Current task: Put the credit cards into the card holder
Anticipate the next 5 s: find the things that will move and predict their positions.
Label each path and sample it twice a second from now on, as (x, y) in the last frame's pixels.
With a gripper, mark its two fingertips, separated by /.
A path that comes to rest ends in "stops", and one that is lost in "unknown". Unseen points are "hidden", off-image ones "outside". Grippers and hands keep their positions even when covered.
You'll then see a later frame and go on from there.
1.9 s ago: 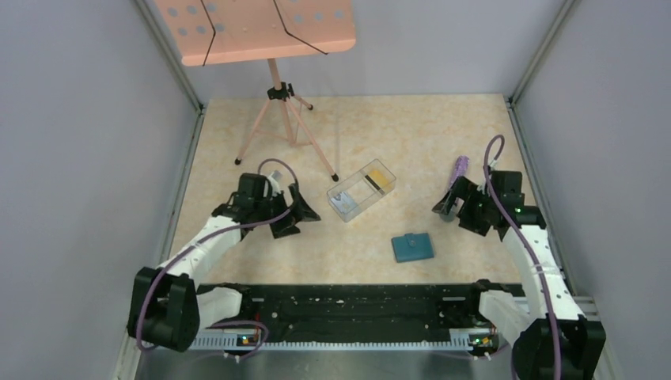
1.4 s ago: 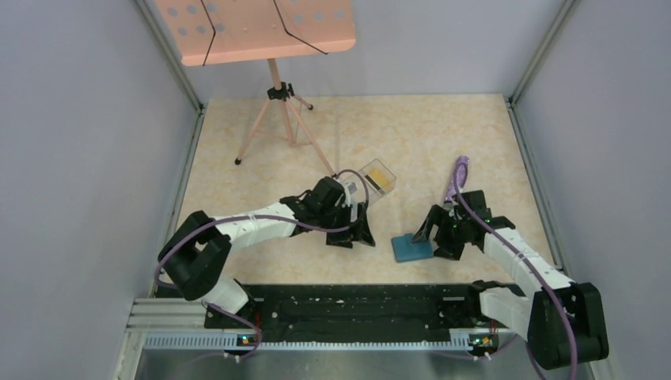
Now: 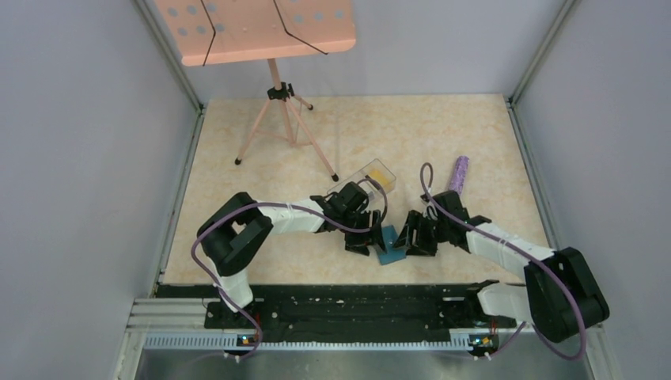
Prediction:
blue card holder: (390, 245) (387, 243) (387, 231) (378, 205) (372, 197) (366, 198) (359, 199) (352, 206) (346, 216) (350, 210) (353, 210)
robot's left gripper: (370, 254)/(386, 251) (375, 255)/(385, 254) (367, 248)/(383, 247) (349, 211)/(366, 207) (362, 209)/(368, 201) (369, 204)/(369, 203) (365, 203)/(365, 203) (347, 228)/(347, 228) (343, 230)/(343, 230) (346, 220)/(346, 220) (350, 224)/(350, 224)
robot's right gripper: (393, 247)/(406, 252) (388, 242)/(393, 245) (390, 238)/(390, 238) (385, 203)/(385, 203) (379, 192)/(379, 192) (377, 193)/(377, 193) (377, 190)/(393, 201) (349, 210)/(373, 214) (353, 217)/(360, 217) (384, 221)/(395, 223) (363, 220)/(381, 224)

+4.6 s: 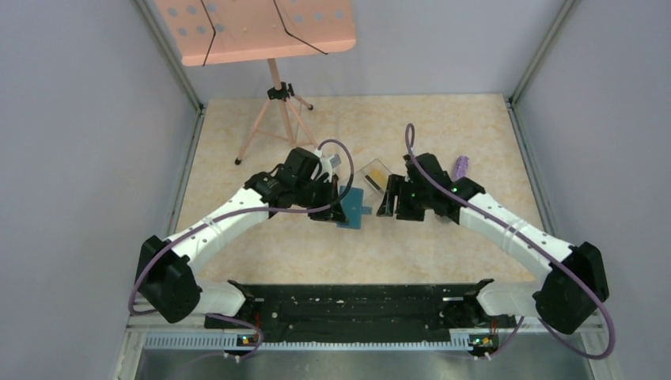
blue card holder: (351, 208) (353, 210) (353, 210) (351, 210) (343, 214) (350, 219) (358, 228) (353, 239) (366, 232) (361, 235) (359, 239)
robot's left gripper: (347, 222)/(347, 222) (350, 224)/(350, 224) (350, 224)/(350, 224) (343, 222)/(352, 222) (301, 182)/(328, 193) (324, 191)/(337, 219) (347, 191)/(353, 223) (352, 206)/(353, 223) (350, 221)/(350, 221) stops
robot's right gripper: (379, 213)/(397, 216) (361, 219)/(377, 223) (369, 213)/(374, 214) (368, 212)/(368, 212) (361, 198)/(361, 198) (356, 208)/(356, 208) (353, 214)/(353, 213) (351, 210)/(351, 210) (350, 206)/(355, 203) (354, 214)/(364, 207) (356, 218)/(356, 218)

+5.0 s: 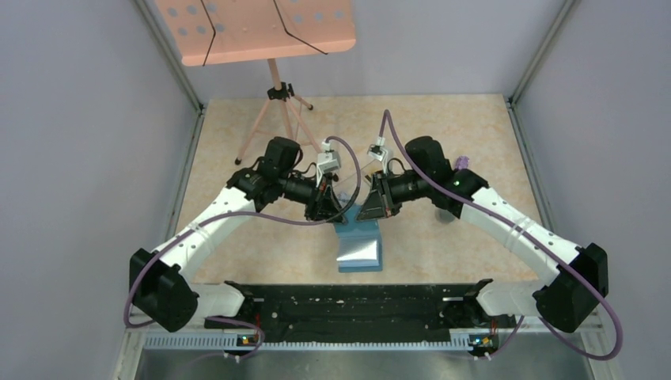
blue card holder: (359, 239) (356, 228) (355, 222) stops
robot's left gripper: (347, 218)/(347, 221) (304, 191)/(323, 210) (320, 223)/(334, 227) (329, 238)/(338, 238) (335, 235)/(341, 234) (332, 231)/(341, 230) (334, 226)/(340, 225) (336, 226)/(340, 225) (334, 219)/(338, 219) (332, 217)/(341, 216) (327, 222)/(336, 223)
robot's right gripper: (356, 218)/(356, 218) (356, 203)/(356, 203) stops

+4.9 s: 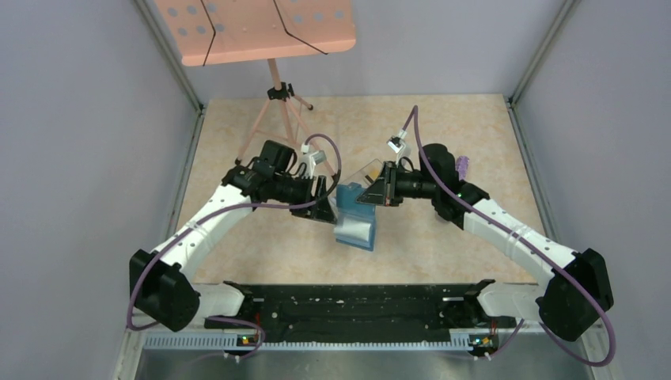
blue card holder: (355, 217) (356, 218) (356, 218) (356, 219) (356, 222) (354, 224) (352, 224) (347, 229) (345, 236) (357, 230) (385, 218)
robot's left gripper: (326, 219)/(336, 221) (333, 229)/(341, 230) (340, 227)/(344, 228) (343, 212)/(355, 216) (340, 208)/(352, 214) (335, 207)/(349, 214) (345, 211)/(345, 211) (342, 213)/(342, 213) (341, 223)/(341, 223) (333, 214)/(341, 218) (323, 210)/(336, 205)
robot's right gripper: (357, 198)/(357, 198) (357, 199)/(357, 199) (358, 200)/(358, 200) (358, 204)/(358, 204) (357, 204)/(357, 204) (355, 205)/(355, 205) (354, 203)/(355, 203) (351, 202)/(362, 201) (344, 222)/(348, 220) (351, 219)/(351, 219) (393, 205)/(393, 205)

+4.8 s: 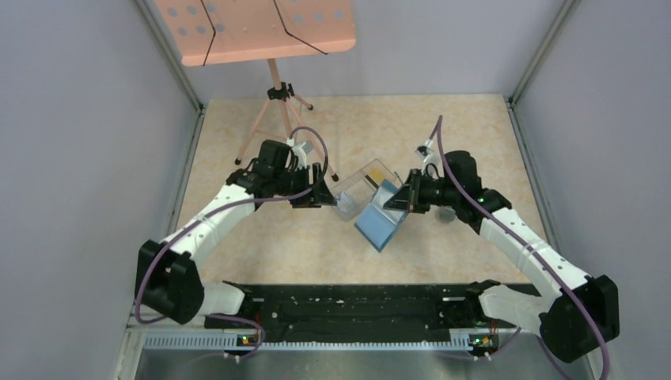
blue card holder: (383, 216) (390, 221) (393, 223) (393, 225) (392, 229) (397, 233) (400, 235) (401, 236) (400, 236) (398, 242) (397, 242)
clear plastic box with cards: (361, 190) (361, 190) (362, 195) (332, 202) (310, 215) stops
robot's left gripper: (321, 205)/(336, 202) (326, 209)/(339, 203) (329, 206)/(332, 204) (299, 208)/(301, 207) (276, 216)/(279, 216) (274, 219)/(284, 218) (270, 214)/(281, 214) (272, 215)/(283, 214) (274, 213)/(285, 212) (275, 214)/(286, 213) (282, 216)/(292, 213)
robot's right gripper: (385, 205)/(385, 205) (395, 210)/(396, 210) (397, 212)/(397, 212) (396, 214)/(397, 214) (397, 220)/(397, 220) (405, 223)/(418, 233) (419, 213)/(439, 225) (408, 221)/(411, 222) (410, 235)/(411, 235) (407, 244)/(408, 245) (385, 218)/(395, 223)

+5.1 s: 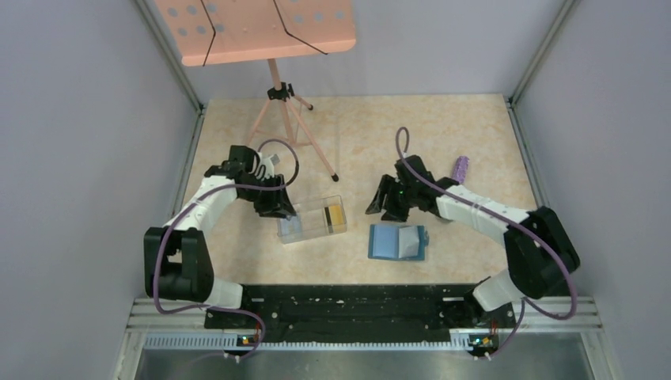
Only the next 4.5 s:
clear plastic box with cards: (311, 218) (298, 221) (291, 226) (291, 224) (294, 218) stops
robot's left gripper: (285, 216)/(294, 213) (290, 225)/(297, 222) (293, 229)/(300, 227) (299, 232)/(306, 230) (307, 228)/(314, 227) (307, 229)/(316, 228) (309, 228)/(311, 228) (309, 227)/(309, 227) (310, 226)/(310, 226) (314, 222)/(316, 222)
robot's right gripper: (368, 212)/(381, 217) (322, 210)/(329, 211) (317, 230)/(326, 231) (316, 232)/(325, 234) (319, 224)/(326, 225) (324, 231)/(328, 231) stops

